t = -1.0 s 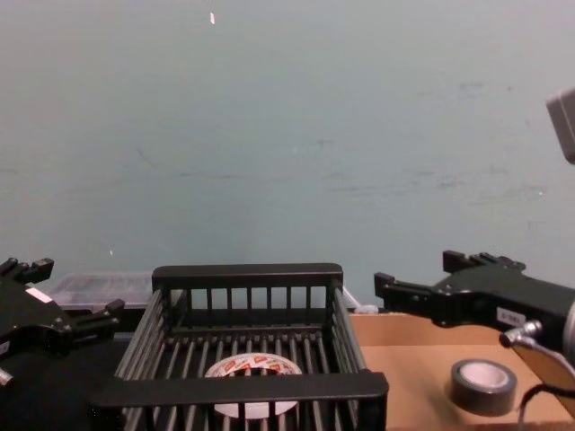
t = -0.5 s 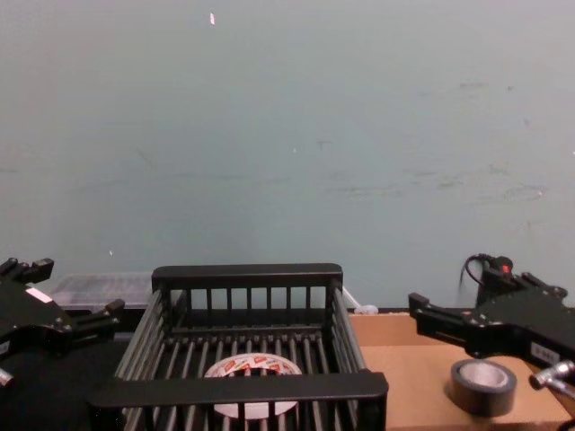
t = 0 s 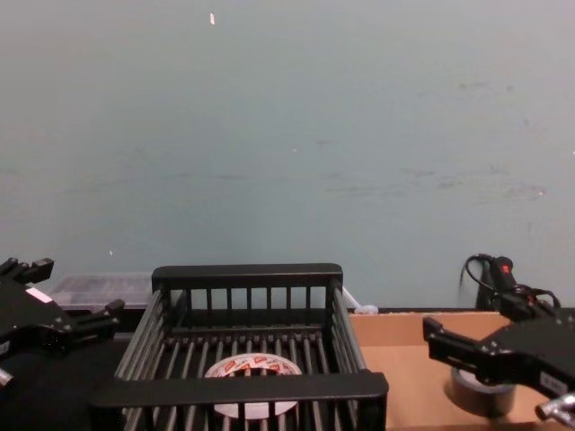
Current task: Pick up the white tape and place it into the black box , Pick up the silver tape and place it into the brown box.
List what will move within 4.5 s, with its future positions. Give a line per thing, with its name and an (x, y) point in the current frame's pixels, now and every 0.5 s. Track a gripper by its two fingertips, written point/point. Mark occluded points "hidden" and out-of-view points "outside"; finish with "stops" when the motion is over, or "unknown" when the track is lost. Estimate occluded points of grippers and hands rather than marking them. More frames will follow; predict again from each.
robot's right gripper: (430, 317)/(501, 298) (428, 330)/(499, 311) stops

